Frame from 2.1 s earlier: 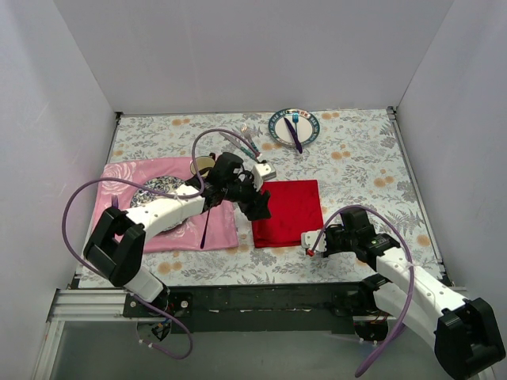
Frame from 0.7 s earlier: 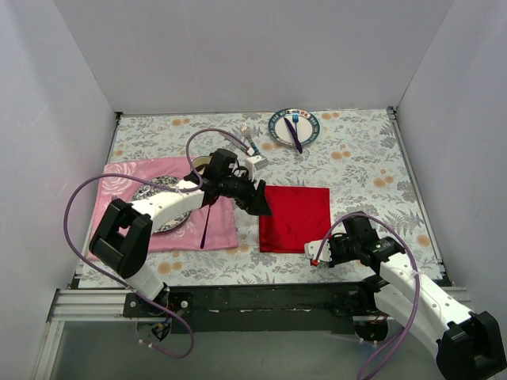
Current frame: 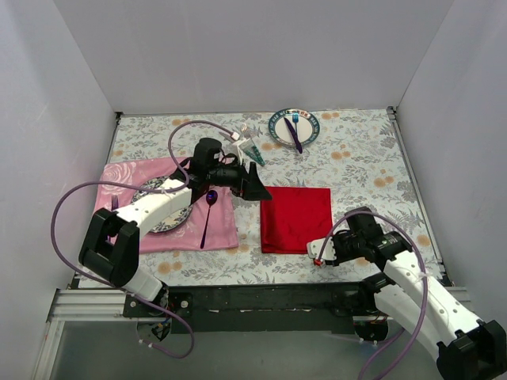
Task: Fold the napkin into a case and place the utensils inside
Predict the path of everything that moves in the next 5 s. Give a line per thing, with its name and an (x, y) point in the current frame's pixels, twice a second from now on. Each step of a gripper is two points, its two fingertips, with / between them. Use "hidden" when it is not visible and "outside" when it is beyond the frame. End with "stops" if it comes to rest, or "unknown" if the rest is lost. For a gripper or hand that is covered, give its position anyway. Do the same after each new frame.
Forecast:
robot's left gripper: (262, 192)/(272, 197) (275, 209)/(278, 209) (290, 239)/(292, 238) (279, 252)/(281, 250) (287, 224)/(292, 227) (289, 236)/(296, 230) (278, 246)/(285, 235) (287, 238)/(292, 233) (281, 251)/(290, 243) (289, 193)/(296, 190) (286, 199)/(296, 187)
robot's right gripper: (331, 251)/(329, 243) (310, 223)/(312, 215) (299, 219)/(301, 219) (307, 221)/(308, 221) (303, 207)/(311, 204) (297, 221)/(305, 224) (299, 220)/(305, 227) (300, 219)/(307, 222) (296, 223)/(304, 227) (296, 194)/(302, 196) (291, 178)/(296, 185)

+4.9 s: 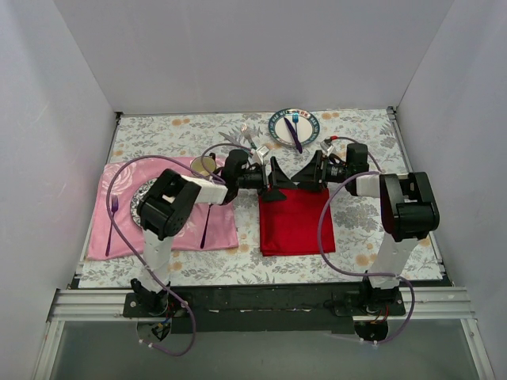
red napkin: (297, 222) (303, 220) (309, 219) stops
robot's left gripper: (286, 198)/(297, 187) (282, 196)/(291, 183) (290, 196)/(298, 185) (301, 211)/(308, 199) (293, 218)/(300, 205) (301, 228)/(308, 217) (293, 237)/(301, 226) (302, 234)/(309, 226) (294, 248)/(303, 237) (292, 219)/(301, 226) (270, 215)/(275, 228)
robot's right gripper: (291, 178)/(297, 185) (295, 183)/(301, 191) (310, 185)/(317, 192) (311, 186)/(318, 192) (311, 187)/(319, 192) (311, 187)/(319, 192) (311, 186)/(319, 192) (311, 186)/(319, 192) (311, 186)/(319, 192) (312, 183)/(318, 186) (323, 189)/(324, 189)

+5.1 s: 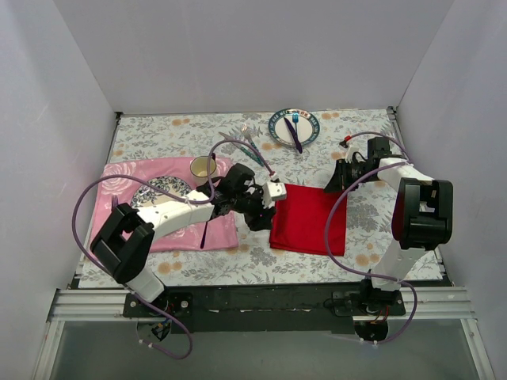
red napkin: (309, 219) (309, 219) (307, 218) (299, 216) (295, 216) (295, 216) (295, 216) (295, 218) (295, 230) stops
robot's left gripper: (270, 216)/(273, 228) (277, 227)/(276, 237) (283, 236)/(284, 240) (258, 218)/(261, 226) (274, 212)/(277, 225) (270, 214)/(273, 227) (276, 239)/(275, 254) (271, 225)/(274, 239) (278, 253)/(277, 266) (287, 266)/(284, 277) (287, 267)/(284, 275)
robot's right gripper: (325, 191)/(326, 191) (328, 193)/(330, 193) (327, 192)/(328, 192) (325, 220)/(326, 220) (317, 185)/(319, 185) (321, 219)/(322, 218) (318, 207)/(320, 206) (316, 211)/(317, 210) (317, 227)/(318, 227) (309, 211)/(310, 210) (307, 210)/(308, 210)

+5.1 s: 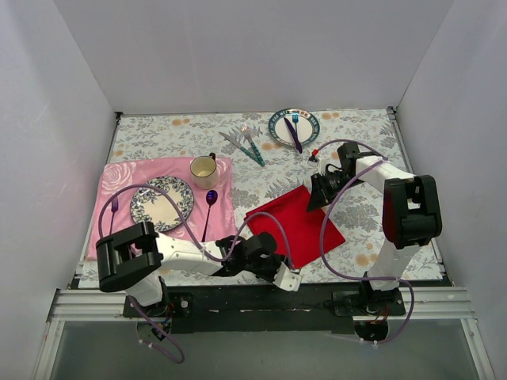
robot's left gripper: (286, 267)/(284, 275) (290, 267)/(288, 273) (293, 266)/(290, 273) (294, 267)/(293, 271) (300, 256)/(300, 258) (300, 230)/(300, 232) (300, 205)/(300, 206) (300, 194)/(300, 195) (304, 190)/(304, 192) stops
robot's right gripper: (307, 210)/(308, 210) (306, 212)/(307, 211) (306, 212)/(308, 211) (306, 212)/(307, 211) (308, 208)/(309, 208) (319, 196)/(321, 196) (322, 196)/(324, 196) (320, 208)/(322, 209) (320, 214)/(321, 215) (319, 216)/(320, 217) (318, 219)/(319, 219)

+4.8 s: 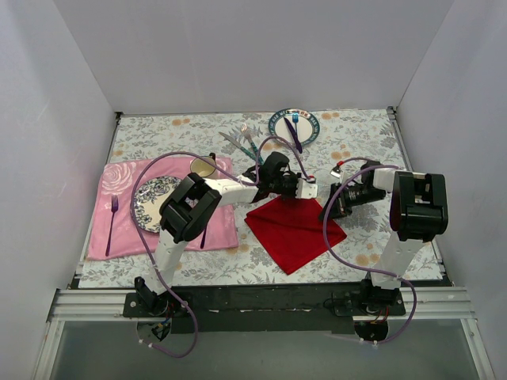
robot's left gripper: (306, 190)/(306, 192) (294, 171)/(296, 186) (270, 189)/(278, 199) (264, 202)/(272, 208) (260, 209)/(264, 211) (259, 190)/(269, 197) (275, 207)/(282, 209) (286, 217)/(295, 212) (282, 226)/(292, 219) (278, 226)/(287, 218) (277, 225)/(285, 217)
robot's right gripper: (318, 218)/(319, 218) (319, 222)/(319, 222) (319, 222)/(319, 222) (319, 221)/(319, 221) (319, 218)/(319, 218) (318, 215)/(318, 215) (314, 206)/(315, 207) (297, 221)/(300, 223) (298, 228)/(300, 229) (301, 228)/(302, 229) (306, 227)/(307, 228)

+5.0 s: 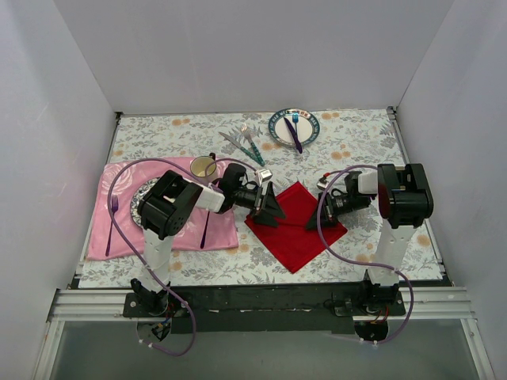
robot's left gripper: (277, 225)/(286, 217) (276, 225)/(285, 217) (276, 225)/(285, 217) (276, 225)/(285, 217) (276, 225)/(285, 217) (276, 225)/(285, 217) (276, 224)/(285, 217) (295, 225)/(304, 219) (279, 224)/(289, 215) (271, 212)/(282, 210) (263, 213)/(269, 214)
robot's right gripper: (306, 227)/(307, 228) (308, 225)/(311, 227) (305, 214)/(310, 219) (289, 216)/(294, 221) (298, 215)/(299, 226) (309, 216)/(310, 227) (312, 217)/(313, 227) (310, 216)/(310, 216) (313, 225)/(313, 225) (313, 222)/(313, 222) (303, 198)/(303, 198)

